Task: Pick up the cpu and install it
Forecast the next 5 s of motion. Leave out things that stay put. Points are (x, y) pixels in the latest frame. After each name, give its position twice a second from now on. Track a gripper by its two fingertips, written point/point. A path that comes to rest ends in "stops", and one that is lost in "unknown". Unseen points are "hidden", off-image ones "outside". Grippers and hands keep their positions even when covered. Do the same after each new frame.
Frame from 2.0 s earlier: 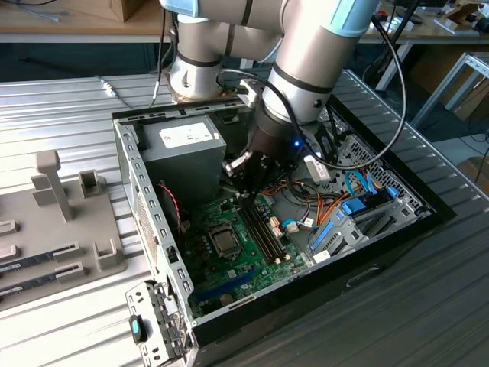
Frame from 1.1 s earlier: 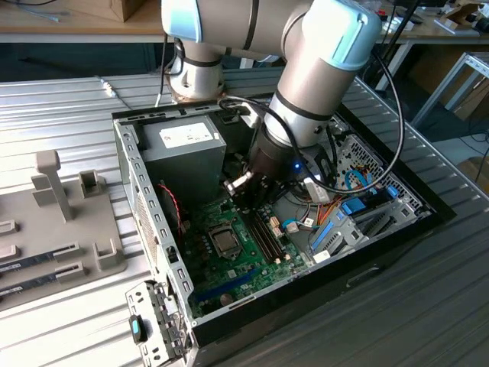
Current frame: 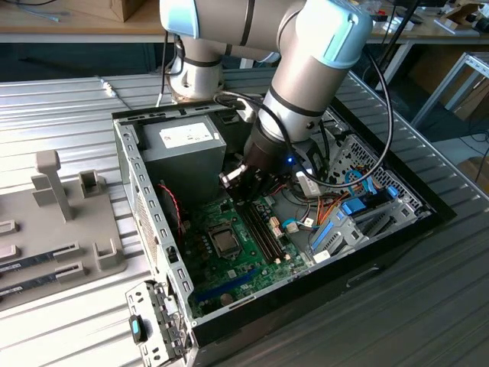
gripper: (240, 211)/(240, 211) (240, 210)/(240, 210) (242, 204)/(242, 204) (240, 197)/(240, 197) (237, 192)/(237, 192) (235, 192)/(235, 192) (236, 196)/(236, 196) (237, 201)/(237, 201) (239, 204)/(239, 204) (239, 207)/(239, 207) (240, 211)/(240, 211)

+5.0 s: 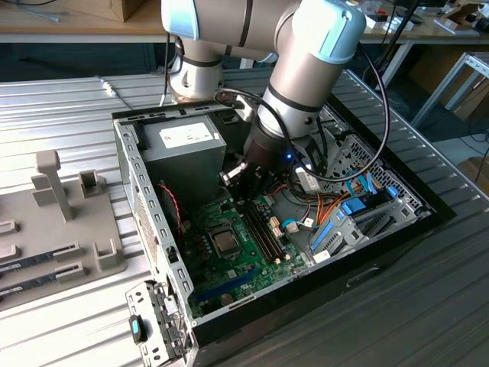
gripper: (240, 211)/(240, 211) (242, 216)/(242, 216) (242, 218)/(242, 218) (243, 223)/(242, 223) (243, 228)/(243, 228) (244, 231)/(244, 231) (247, 239)/(246, 239) (247, 242)/(247, 242) (247, 244)/(247, 245) (248, 247)/(248, 247) (251, 250)/(251, 250)

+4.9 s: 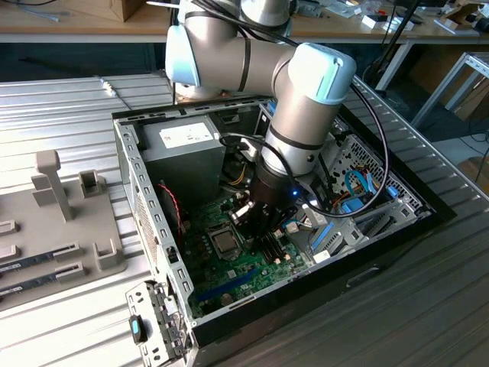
gripper: (250, 249)/(250, 249) (252, 252)/(252, 252) (254, 253)/(254, 254) (253, 252)/(253, 252) (253, 246)/(253, 246) (251, 243)/(251, 243) (250, 243)/(250, 243) (248, 243)/(248, 243) (246, 242)/(246, 242) (246, 240)/(246, 240) (246, 236)/(246, 237)

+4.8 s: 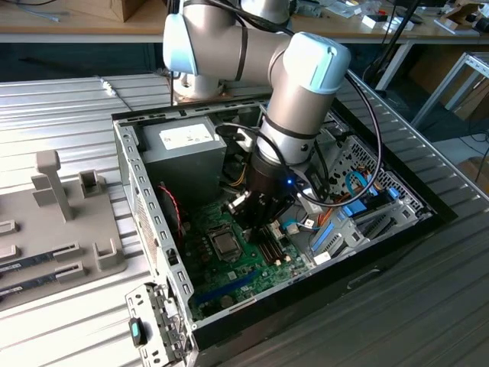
gripper: (246, 238)/(246, 238) (245, 234)/(245, 234) (245, 228)/(245, 228) (246, 222)/(246, 222) (246, 219)/(246, 219) (247, 217)/(247, 217) (242, 215)/(242, 215) (238, 216)/(238, 216) (245, 214)/(245, 215) (250, 213)/(249, 213) (244, 215)/(244, 215)

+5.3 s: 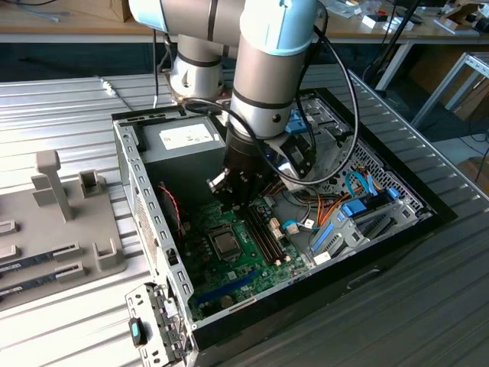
gripper: (237, 216)/(237, 216) (235, 215)/(235, 215) (235, 214)/(235, 214) (238, 221)/(238, 221) (241, 228)/(241, 228) (243, 231)/(243, 231) (244, 234)/(244, 234) (245, 236)/(245, 236) (248, 243)/(248, 243) stops

